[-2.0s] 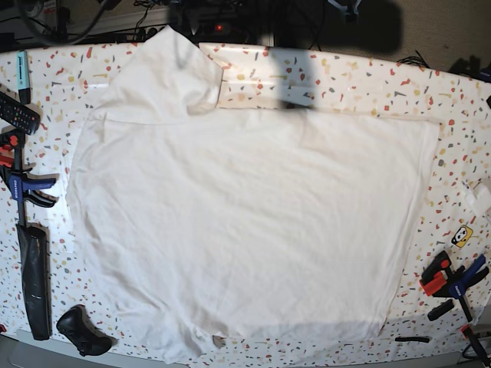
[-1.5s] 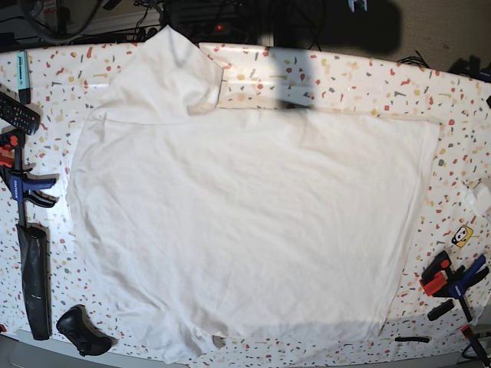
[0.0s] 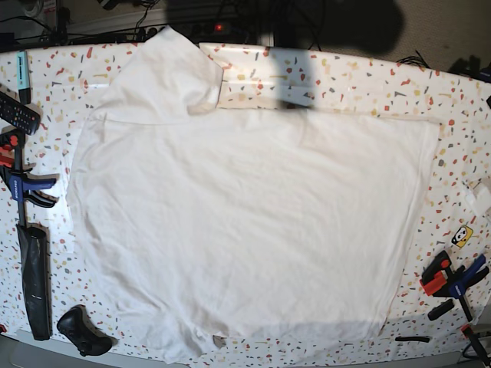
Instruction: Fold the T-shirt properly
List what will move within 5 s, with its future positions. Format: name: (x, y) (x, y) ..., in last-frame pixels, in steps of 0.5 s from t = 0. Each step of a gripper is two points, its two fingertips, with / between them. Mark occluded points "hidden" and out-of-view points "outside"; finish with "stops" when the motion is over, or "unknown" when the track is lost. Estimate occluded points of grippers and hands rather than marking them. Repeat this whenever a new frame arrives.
robot's left gripper: outside outside outside (378, 1)/(378, 1) (380, 16)/(380, 16) (404, 49)/(380, 43) (424, 75)/(405, 71) (434, 100)/(416, 97) (434, 100)/(416, 97) (434, 103)/(416, 101) (431, 134)/(413, 134)
robot's right gripper: outside outside (91, 33)/(91, 33) (117, 95)/(116, 95) (145, 76)/(135, 82) (152, 69)/(143, 75) (144, 73)/(133, 79) (130, 65)/(114, 67) (130, 76)/(117, 75) (159, 83)/(148, 81) (160, 82)/(149, 80)

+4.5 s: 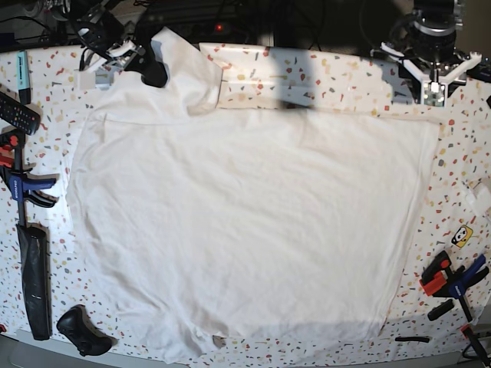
robot's left gripper: (434, 103)/(416, 101) (431, 134)/(413, 134) (451, 136)/(437, 140) (430, 133)/(418, 138) (410, 143)/(404, 146) (406, 142)/(406, 142) (423, 130)/(422, 131) (425, 130)/(424, 130) (447, 116)/(447, 116) (446, 115)/(434, 121) (423, 106)/(411, 111)
robot's right gripper: (159, 83)/(148, 81) (160, 82)/(149, 80) (163, 79)/(151, 77) (163, 78)/(151, 77) (163, 78)/(151, 77) (155, 78)/(154, 78) (156, 80)/(155, 80) (153, 95)/(153, 95) (104, 103)/(104, 103) stops

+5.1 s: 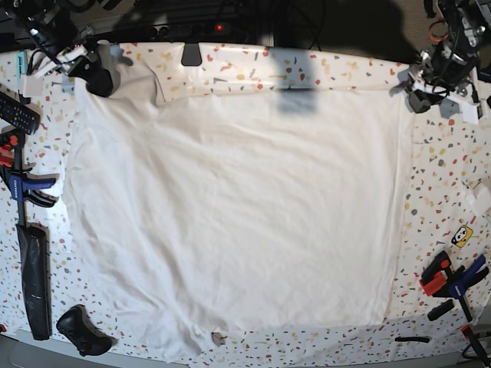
white T-shirt: (233, 208) (233, 208) (233, 208) (232, 211) (230, 217) (228, 223) (226, 234) (228, 241) (229, 247) (229, 250) (229, 253)
robot's left gripper: (423, 106)/(411, 111) (403, 94)/(394, 99) (396, 109)/(390, 112) (395, 119)/(394, 120) (414, 142)/(413, 142) (421, 156)/(420, 157) (409, 171)/(408, 172) (432, 181)/(430, 182) (411, 216)/(410, 216) (405, 234)/(403, 235) (395, 246)/(394, 246)
robot's right gripper: (105, 99)/(105, 99) (106, 98)/(105, 98) (106, 98)/(105, 98) (105, 99)/(105, 99) (98, 114)/(98, 114) (76, 140)/(76, 140) (68, 161)/(67, 161) (99, 183)/(98, 183) (93, 208)/(93, 208) (95, 227)/(95, 227) (106, 241)/(106, 241)

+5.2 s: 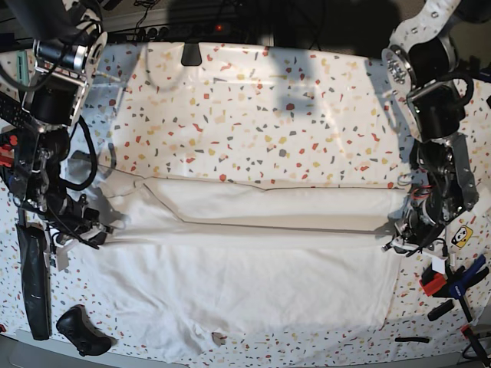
robot's left gripper: (395, 249)/(394, 249) (397, 253)/(396, 254) (403, 254)/(394, 258) (392, 241)/(390, 243) (393, 220)/(383, 224) (406, 213)/(393, 217) (397, 206)/(385, 210) (394, 207)/(382, 212) (395, 208)/(383, 212) (388, 211)/(387, 211) (375, 205)/(375, 205)
robot's right gripper: (101, 251)/(100, 251) (101, 251)/(101, 251) (98, 274)/(88, 271) (107, 273)/(98, 271) (113, 255)/(104, 254) (110, 258)/(101, 256) (69, 239)/(62, 234) (66, 191)/(56, 183) (87, 192)/(77, 183) (83, 194)/(73, 186) (80, 187)/(77, 186)

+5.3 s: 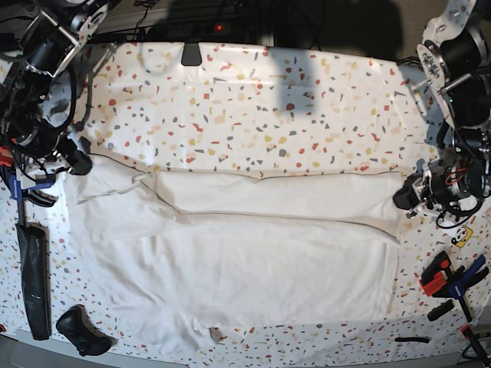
white T-shirt: (229, 250) (229, 248) (229, 246) (229, 245) (226, 245) (227, 239) (235, 222) (250, 197) (263, 179) (267, 174) (268, 173)
robot's left gripper: (391, 200)/(391, 200) (394, 197)/(394, 197) (412, 212)/(403, 217) (415, 184)/(404, 189) (387, 186)/(374, 190) (370, 183)/(367, 184) (389, 168)/(386, 169) (408, 130)/(405, 130) (437, 132)/(434, 132) (435, 118)/(432, 118) (473, 133)/(462, 132)
robot's right gripper: (84, 182)/(82, 181) (87, 161)/(85, 160) (87, 162)/(85, 161) (87, 163)/(85, 162) (87, 162)/(85, 161) (87, 164)/(85, 162) (82, 147)/(79, 146) (96, 116)/(94, 116) (107, 91)/(104, 91) stops

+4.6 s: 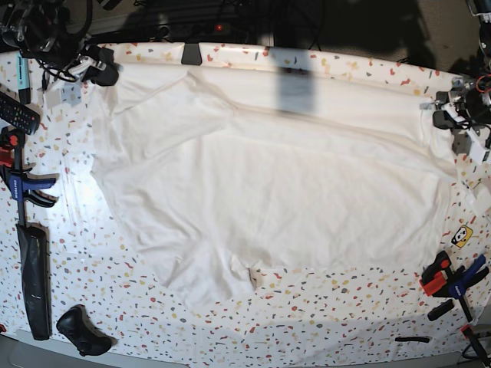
robot's left gripper: (438, 122)/(434, 122) (476, 134)/(465, 134) (478, 182)/(465, 179) (482, 181)/(469, 178) (489, 211)/(476, 207) (477, 212)/(468, 213) (460, 217)/(449, 218) (460, 217)/(449, 218) (460, 217)/(449, 218) (460, 219)/(449, 220) (444, 236)/(429, 237)
robot's right gripper: (106, 91)/(104, 91) (106, 91)/(103, 91) (102, 129)/(99, 129) (107, 100)/(100, 100) (103, 138)/(90, 141) (83, 189)/(68, 191) (119, 255)/(104, 257) (119, 245)/(100, 242) (122, 240)/(104, 234) (154, 248)/(135, 243) (153, 245)/(134, 240)

